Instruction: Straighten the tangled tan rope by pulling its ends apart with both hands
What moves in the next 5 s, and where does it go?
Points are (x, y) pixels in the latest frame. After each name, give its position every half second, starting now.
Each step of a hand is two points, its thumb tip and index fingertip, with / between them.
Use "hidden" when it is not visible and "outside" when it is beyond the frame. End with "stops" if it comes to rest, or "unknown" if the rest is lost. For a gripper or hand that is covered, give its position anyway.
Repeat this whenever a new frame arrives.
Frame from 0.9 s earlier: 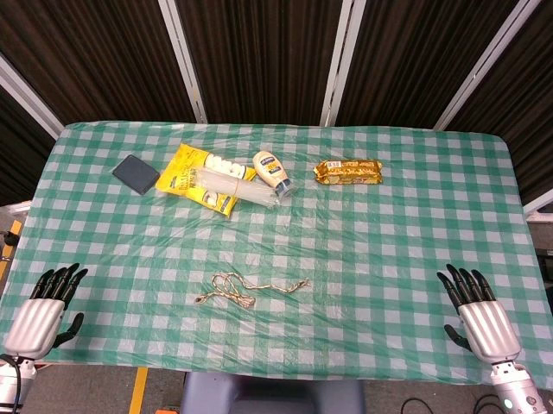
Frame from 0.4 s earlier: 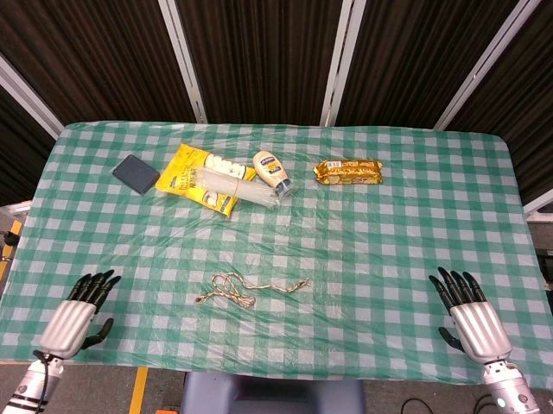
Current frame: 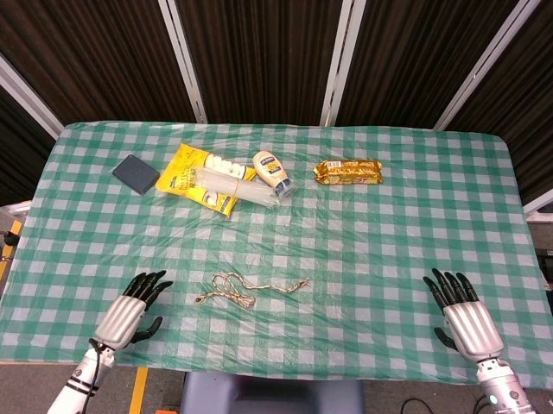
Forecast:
tan rope: (244, 289) (244, 289) (244, 289) (244, 289) (243, 289) (242, 289) (240, 290) (238, 291) (237, 291) (236, 291) (232, 289)
left robot hand: (161, 317)/(172, 283) (185, 304)/(194, 283) (198, 305)/(204, 288) (206, 304)/(210, 292) (206, 301)/(208, 295) (201, 300)/(202, 295) (194, 303)/(195, 298) (189, 302)/(190, 296) (185, 300)/(186, 294) (184, 298)/(185, 293) (177, 290)/(178, 285)
right robot hand: (435, 329)/(423, 278) (436, 328)/(424, 277) (437, 327)/(425, 276) (438, 327)/(427, 276) (439, 326)/(428, 275) (421, 323)/(407, 276) (367, 310)/(352, 280) (318, 296)/(310, 285) (300, 290)/(294, 283) (297, 288)/(294, 283) (308, 281)/(305, 277)

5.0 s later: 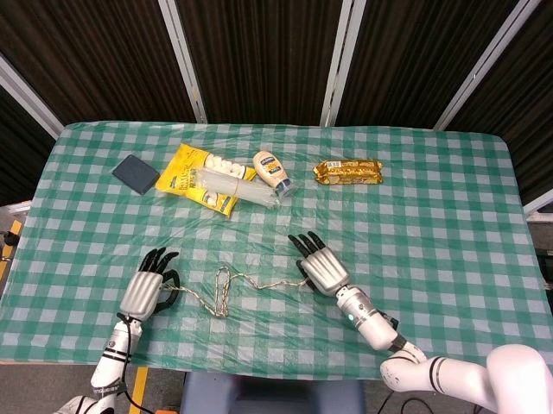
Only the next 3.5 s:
tan rope: (232, 289) (243, 270) (261, 269) (273, 264) stops
left robot hand: (177, 290)/(178, 285) (141, 273)/(141, 267) (122, 265)/(122, 260) (120, 263)/(120, 258) (124, 264)/(124, 259) (125, 266)/(122, 238) (129, 265)/(123, 227) (112, 276)/(105, 231)
right robot hand: (308, 281)/(305, 277) (352, 267)/(350, 262) (398, 262)/(397, 257) (428, 263)/(427, 258) (429, 269)/(428, 264) (428, 271)/(423, 256) (441, 271)/(433, 230) (462, 292)/(461, 241)

